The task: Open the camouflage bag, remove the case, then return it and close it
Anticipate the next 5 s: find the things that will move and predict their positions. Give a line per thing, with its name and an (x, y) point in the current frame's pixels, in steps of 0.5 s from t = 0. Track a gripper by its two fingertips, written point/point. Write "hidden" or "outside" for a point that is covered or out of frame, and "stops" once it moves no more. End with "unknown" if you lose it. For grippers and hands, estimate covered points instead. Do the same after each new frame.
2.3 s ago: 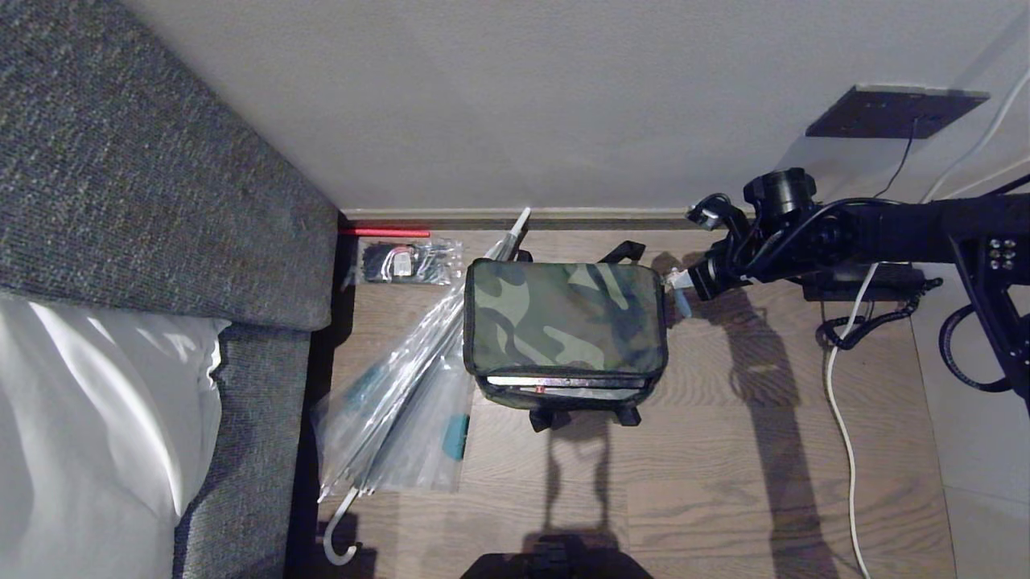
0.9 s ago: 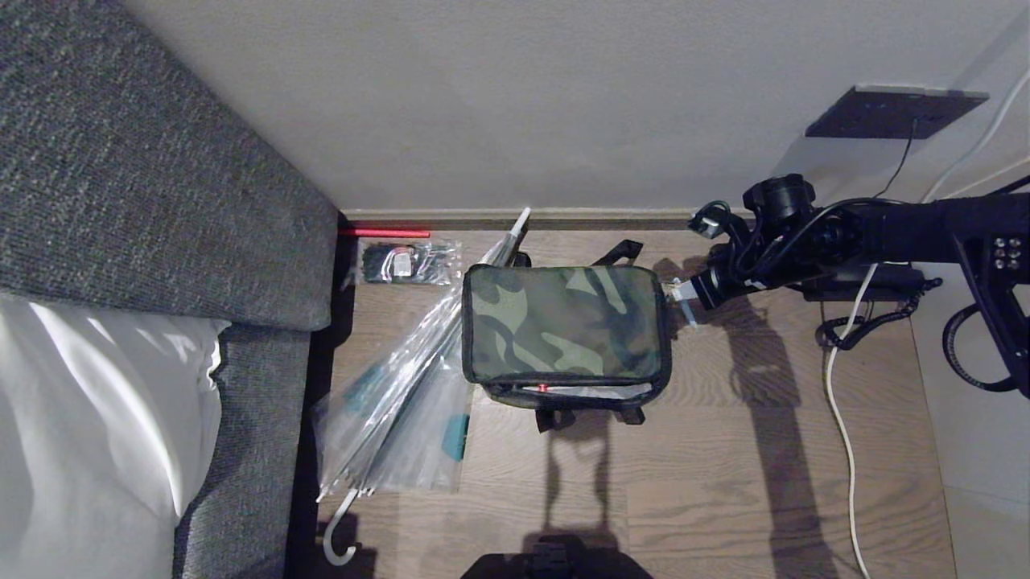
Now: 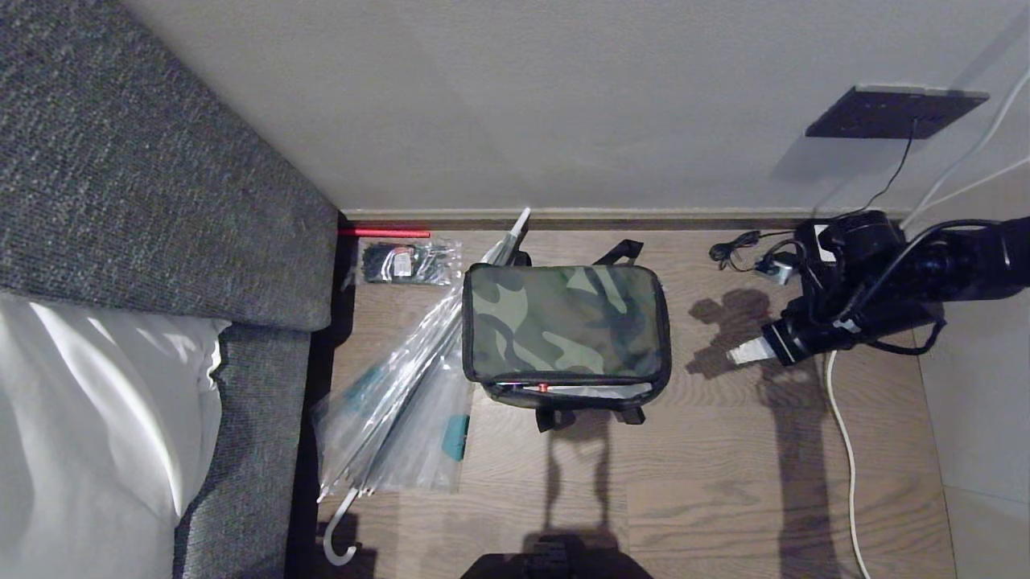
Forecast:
robot gripper: (727, 354)/(731, 360) (849, 452)/(851, 459) (970, 550)/(972, 558) outside outside outside outside outside outside outside outside

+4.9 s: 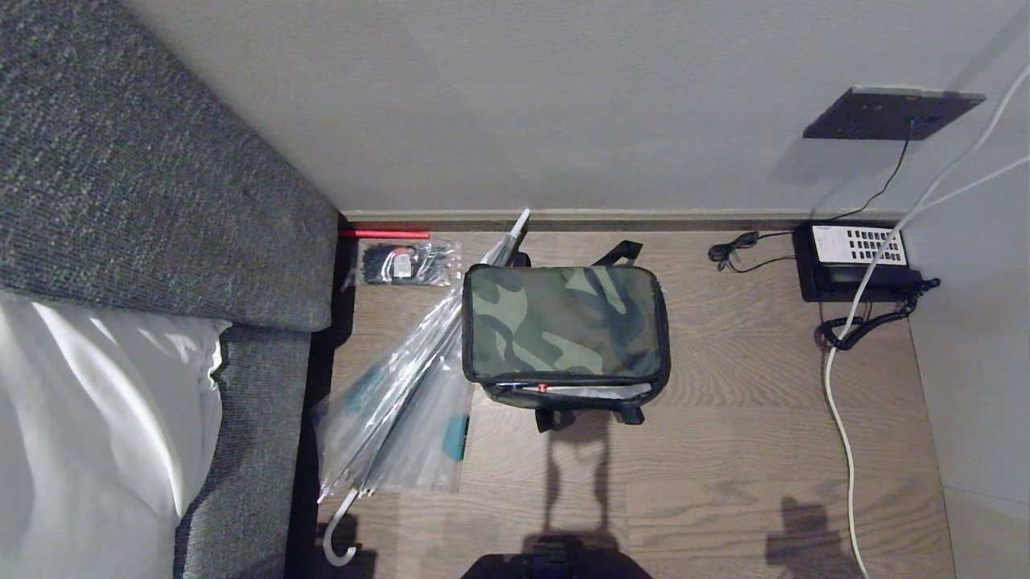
camouflage bag: (566, 338) (566, 338) (566, 341) (564, 352) (563, 360) stops

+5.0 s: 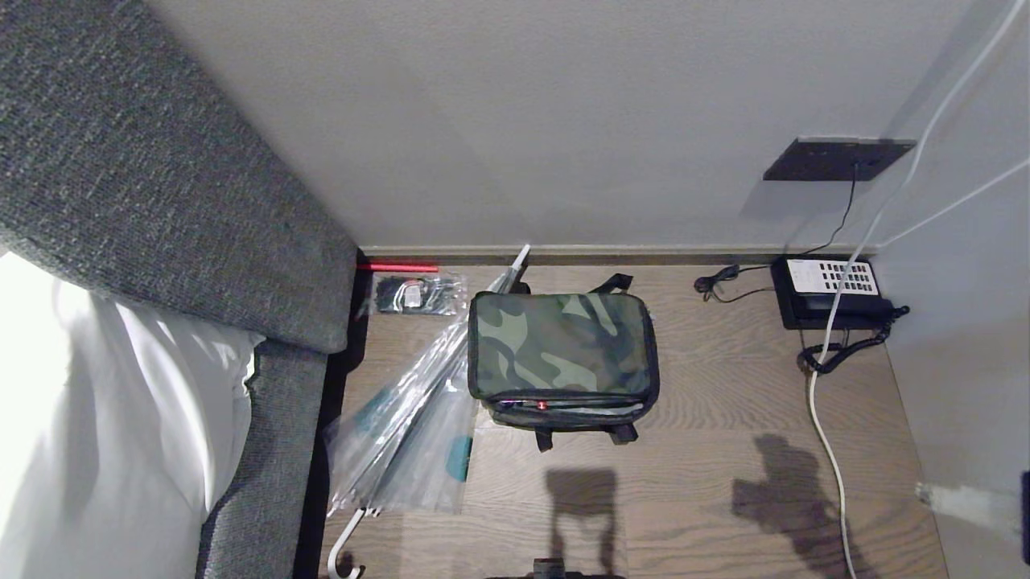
robot gripper: (917, 487)/(917, 494) (804, 403)/(804, 409) (700, 332)/(700, 342) (655, 347)/(663, 389) (618, 357)/(634, 420) (607, 350)/(627, 410) (601, 342)/(623, 399) (611, 332)/(631, 388) (622, 324)/(636, 373) (628, 300)/(640, 347) (625, 279)/(637, 324)

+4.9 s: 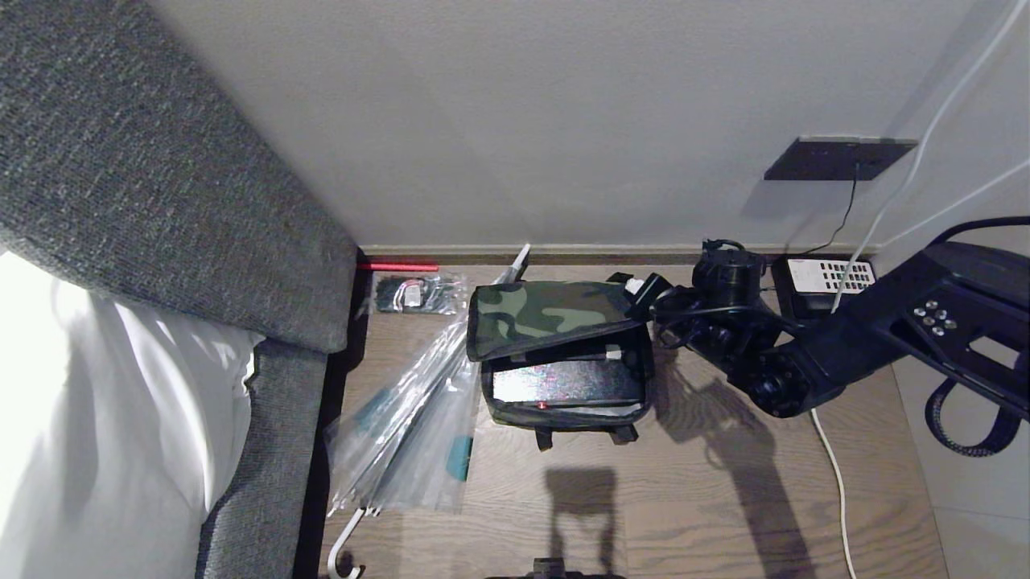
camouflage bag: (562, 354) (564, 347) (566, 323) (566, 310) stops
robot gripper: (626, 283)/(637, 328) (623, 247)/(633, 287) (631, 188)/(629, 195) (634, 188)/(631, 194) (636, 231)/(633, 238) (649, 298)/(649, 304) outside outside outside outside outside

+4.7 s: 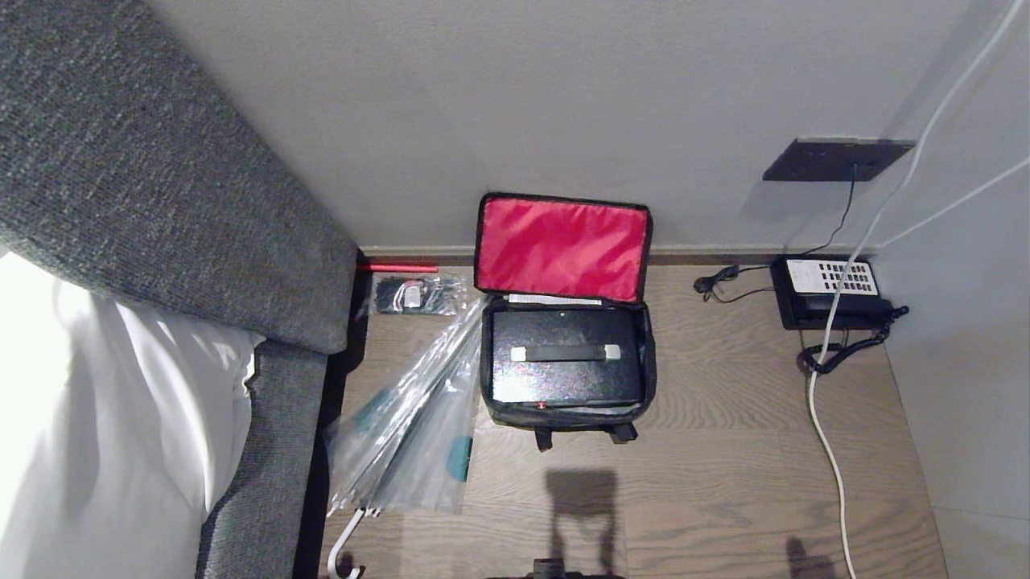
camouflage bag: (566, 312) (566, 312) (566, 312) (566, 312) (566, 312) (566, 312) (565, 317) (564, 329) (563, 338) (563, 339) (562, 347)

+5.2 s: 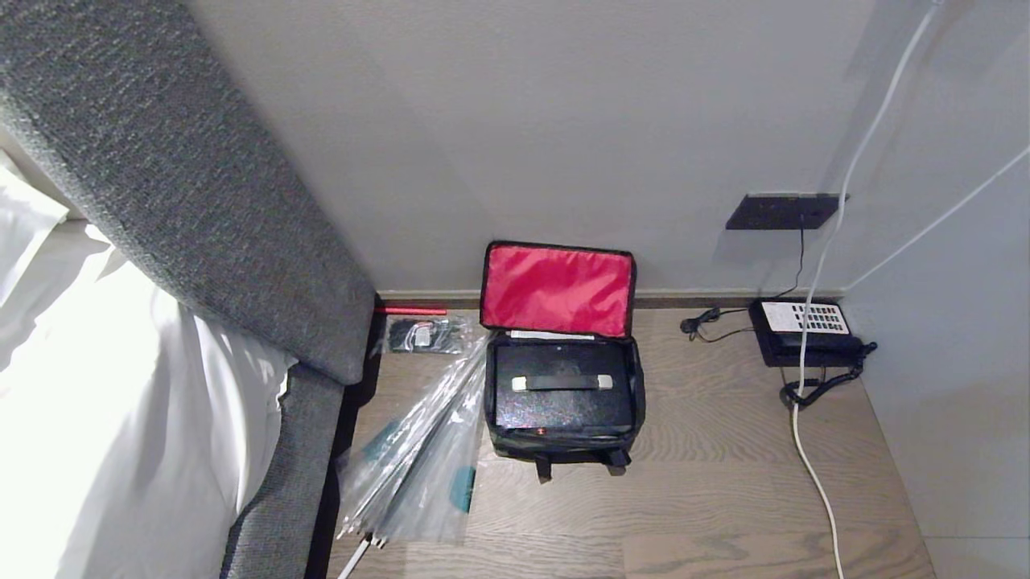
camouflage bag: (562, 352) (562, 346) (560, 337) (560, 336) (560, 336) (561, 331) (562, 314) (563, 301) stops

